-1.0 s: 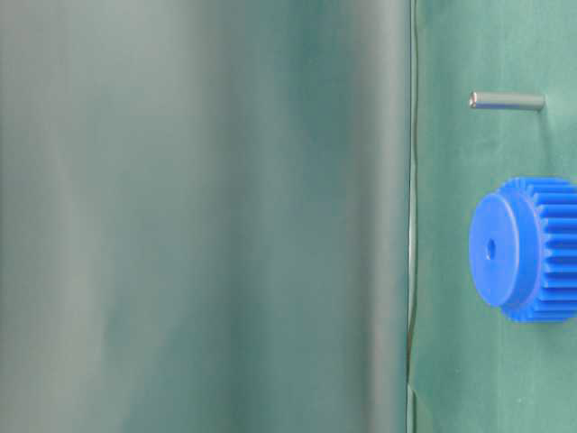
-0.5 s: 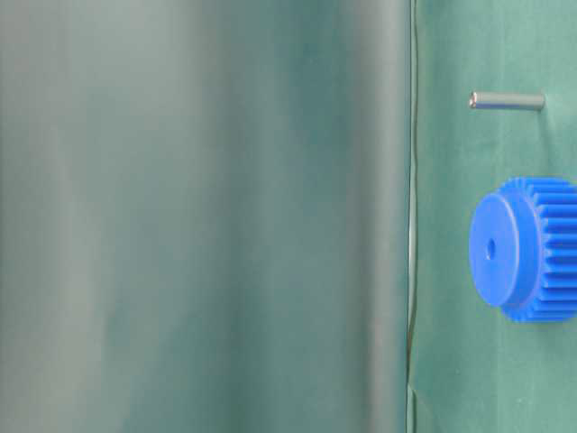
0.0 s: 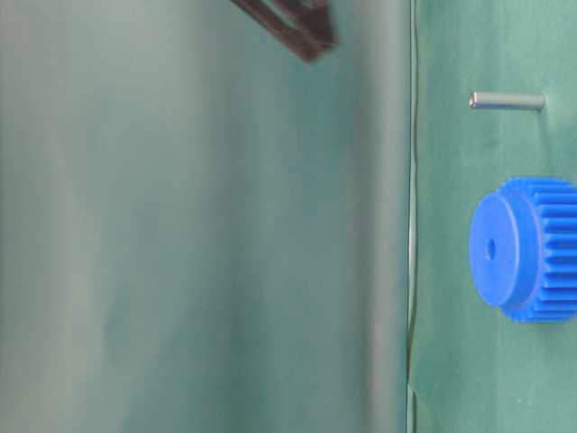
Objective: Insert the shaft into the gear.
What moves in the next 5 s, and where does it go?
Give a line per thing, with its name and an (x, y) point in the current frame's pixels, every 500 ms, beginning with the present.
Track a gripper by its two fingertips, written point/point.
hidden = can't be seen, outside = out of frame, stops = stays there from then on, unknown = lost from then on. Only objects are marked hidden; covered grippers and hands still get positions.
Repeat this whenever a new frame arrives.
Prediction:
silver metal shaft: (507, 101) (507, 101) (507, 101) (505, 100) (442, 109) (401, 156) (402, 224) (443, 250) (506, 250) (509, 252) (510, 253)
black robot gripper: (331, 45)/(312, 60) (462, 89)/(428, 94) (492, 99)/(458, 102) (484, 101)/(467, 101) (419, 110)/(410, 109) (378, 156)/(370, 154) (378, 224)/(370, 223) (421, 250)/(413, 249) (487, 251)/(478, 248) (489, 255)/(480, 252) (460, 252)/(448, 247)

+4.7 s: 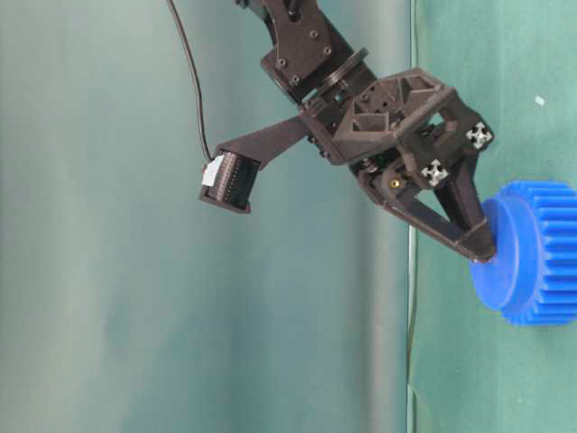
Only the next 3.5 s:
black robot gripper: (490, 257)/(481, 253) (441, 248)/(428, 243) (392, 240)/(375, 233) (318, 198)/(302, 196) (251, 142)/(240, 148) outside outside outside

